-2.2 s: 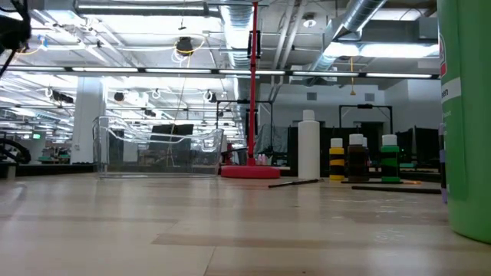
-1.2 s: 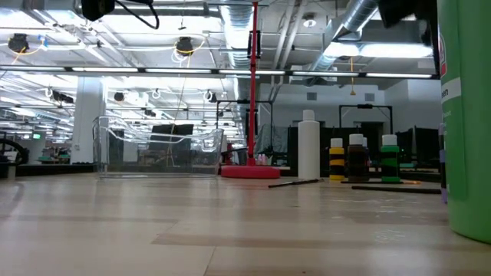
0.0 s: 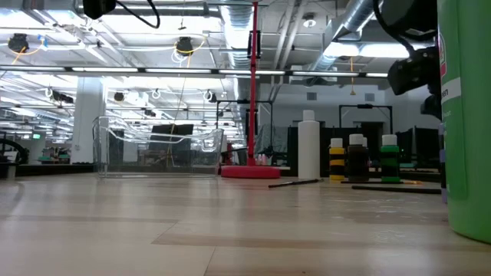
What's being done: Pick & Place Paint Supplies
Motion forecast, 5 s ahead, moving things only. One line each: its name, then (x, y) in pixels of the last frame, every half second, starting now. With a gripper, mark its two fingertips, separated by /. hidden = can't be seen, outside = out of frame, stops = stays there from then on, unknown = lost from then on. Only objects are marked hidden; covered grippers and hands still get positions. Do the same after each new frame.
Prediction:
large black paintbrush with silver ferrule: (416, 191) (416, 191) (416, 191) (416, 191) (402, 149) (340, 98) (267, 49) (218, 13) hidden hidden hidden
robot's left gripper: outside outside outside outside outside outside outside outside (155, 1)/outside outside (173, 3)/outside
robot's right gripper: (479, 153)/(463, 158) (487, 183)/(463, 181) (488, 204)/(464, 198) (481, 204)/(480, 204) (444, 152)/(444, 152) (367, 93)/(367, 93) (295, 49)/(295, 49) outside outside outside outside

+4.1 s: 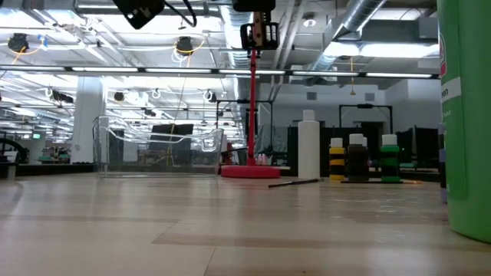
robot's left gripper: (160, 6)/outside outside (174, 7)/outside (172, 11)/outside outside outside outside outside outside outside outside

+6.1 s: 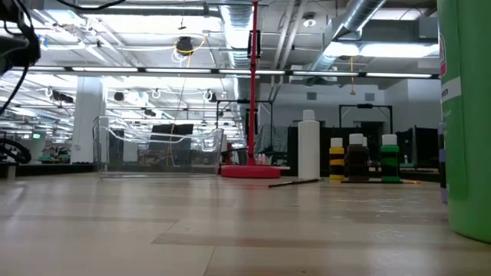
large black paintbrush with silver ferrule: hidden hidden hidden hidden hidden hidden (65, 179) (88, 187) (104, 194) stops
robot's left gripper: outside outside outside outside outside outside outside outside outside (88, 65)/(73, 38) (42, 153)/(13, 141)
robot's right gripper: outside outside outside outside outside outside outside (267, 19)/(263, 36) outside outside outside

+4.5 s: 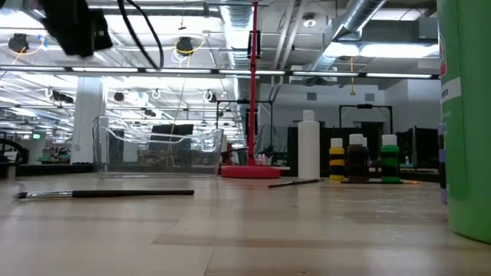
large black paintbrush with silver ferrule: (104, 194) (104, 194) (104, 194) (104, 194) (107, 194) (107, 150) hidden hidden hidden hidden hidden
robot's left gripper: (88, 65)/(73, 38) (42, 153)/(13, 141) (50, 181)/(22, 180) (38, 196)/(8, 198) (26, 203)/(20, 204) (32, 143)/(32, 143) outside outside outside outside outside

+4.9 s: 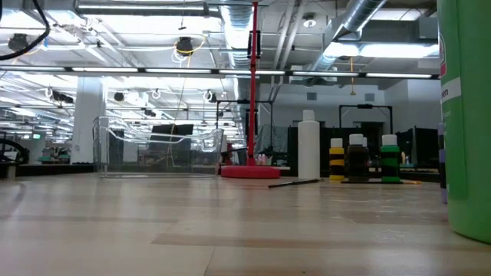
dark paintbrush with orange bristles: (290, 183) (290, 183) (290, 183) (290, 183) (290, 183) (290, 183) (282, 183) (255, 186) (241, 188) stops
thin black paintbrush: (308, 182) (308, 182) (308, 182) (308, 182) (308, 182) (308, 182) (314, 182) (324, 182) stops
robot's right gripper: outside outside (343, 22)/(349, 27) (311, 114)/(311, 114) (316, 159)/(316, 159) (310, 167)/(310, 167) (306, 186)/(306, 186) (256, 160)/(256, 160) (342, 149)/(342, 149) (345, 167)/(345, 167) (351, 184)/(351, 184)

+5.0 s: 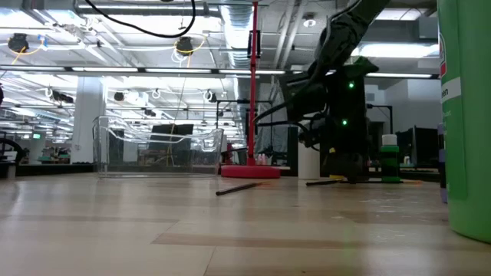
robot's right gripper: (351, 184)/(351, 184) (330, 176)/(330, 176) (383, 171)/(383, 171) (385, 174)/(385, 174) (380, 187)/(380, 187) (377, 169)/(377, 169) (392, 175)/(392, 175) (382, 189)/(382, 189) (378, 165)/(378, 165) (393, 168)/(393, 168) (384, 185)/(384, 185)

